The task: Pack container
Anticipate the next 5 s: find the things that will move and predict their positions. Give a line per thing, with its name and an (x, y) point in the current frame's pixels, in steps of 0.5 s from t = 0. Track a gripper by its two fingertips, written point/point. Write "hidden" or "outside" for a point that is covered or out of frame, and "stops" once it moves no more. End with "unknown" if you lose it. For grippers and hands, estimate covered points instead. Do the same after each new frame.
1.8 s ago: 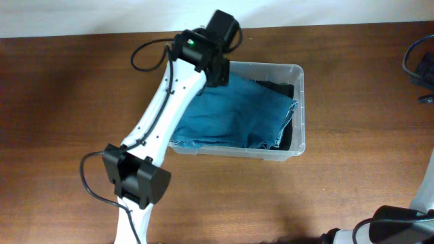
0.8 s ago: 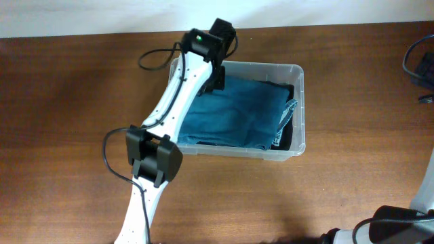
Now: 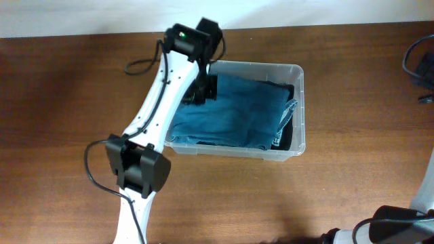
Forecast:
robot's left gripper: (200, 104)/(200, 104) (196, 131)/(196, 131) (199, 118)/(199, 118) (216, 106)/(216, 106) (229, 129)/(229, 129) (236, 109)/(236, 109) (252, 121)/(252, 121) (256, 135)/(256, 135) (261, 126)/(261, 126) (274, 86)/(274, 86) (273, 76)/(273, 76)

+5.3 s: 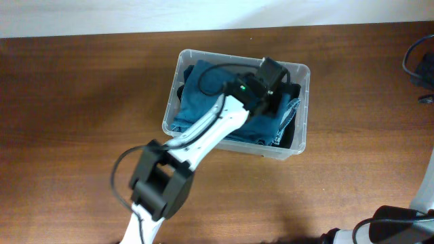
robot's left gripper: (268, 99)/(268, 99) (265, 97)/(265, 97) (216, 56)/(216, 56) (211, 80)/(211, 80) (211, 75)/(211, 75) (215, 97)/(215, 97) (215, 124)/(215, 124) (215, 121)/(215, 121) (198, 126)/(198, 126) (196, 128)/(196, 128) (199, 132)/(199, 132)

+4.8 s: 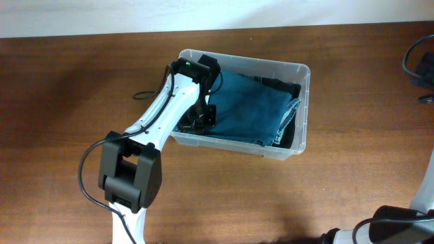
robot's left gripper: (200, 133)/(200, 133) (205, 117)/(205, 117) (227, 131)/(227, 131) (232, 139)/(232, 139) (247, 133)/(247, 133) (254, 140)/(254, 140) (260, 139)/(260, 139) (260, 141)/(260, 141) (262, 140)/(262, 140) (262, 140)/(262, 140) (278, 113)/(278, 113)

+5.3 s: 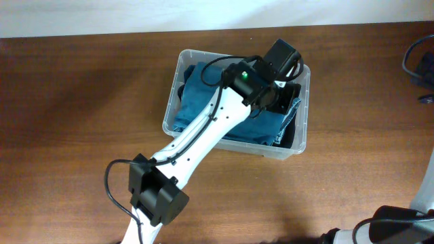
robot's left gripper: (282, 100)/(282, 100) (278, 112)/(278, 112) (216, 54)/(249, 59) (79, 62)/(121, 46) (68, 65)/(109, 47) stops
robot's right gripper: (428, 72)/outside (429, 72)/outside (428, 72)/outside (429, 72)/outside (428, 72)/outside (402, 55)/outside (389, 87)/outside (364, 150)/(418, 156) (341, 148)/(388, 152) (319, 137)/(361, 135) (310, 138)/(349, 136)

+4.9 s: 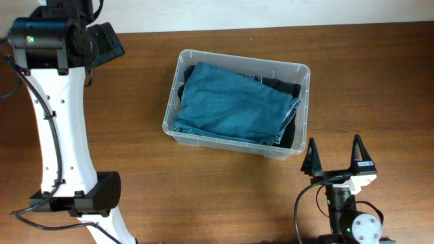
robot's left gripper: (69, 65)/(110, 47) (69, 65)/(110, 47) (69, 65)/(110, 47) (69, 65)/(110, 47) (67, 65)/(108, 47) outside/(25, 111) outside outside (22, 113)/(71, 106) (74, 135)/(112, 128) (92, 148)/(132, 145)
robot's right gripper: (312, 137)/(351, 135) (305, 144)/(341, 142) (303, 147)/(338, 146) stops

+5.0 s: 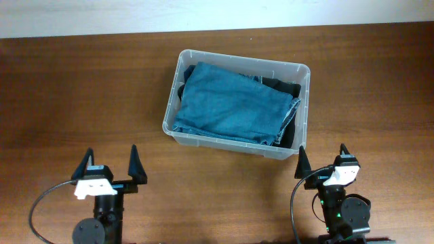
robot's left gripper: (92, 148)/(132, 145) (94, 153)/(135, 150) (98, 158)/(136, 155) stops
robot's right gripper: (303, 148)/(338, 146) (303, 148)/(338, 146) (303, 148)/(338, 146) (303, 148)/(338, 146) (302, 148)/(338, 146) (303, 148)/(338, 146) (299, 148)/(333, 146) (285, 156)/(310, 153) (290, 158)/(314, 158) (300, 168)/(300, 168) (295, 163)/(295, 163)

